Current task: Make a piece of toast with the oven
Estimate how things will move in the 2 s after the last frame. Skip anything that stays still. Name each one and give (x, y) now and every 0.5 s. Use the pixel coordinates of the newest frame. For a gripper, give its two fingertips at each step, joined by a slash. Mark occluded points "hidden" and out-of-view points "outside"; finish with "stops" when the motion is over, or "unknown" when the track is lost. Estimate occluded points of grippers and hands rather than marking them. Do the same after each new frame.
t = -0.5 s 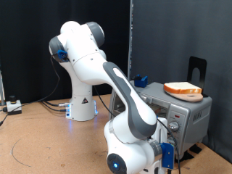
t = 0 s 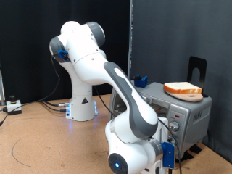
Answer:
gripper: (169, 146)/(169, 139) (169, 144)/(169, 142) (169, 144)/(169, 142) (169, 145)/(168, 142) (164, 145)/(160, 130)

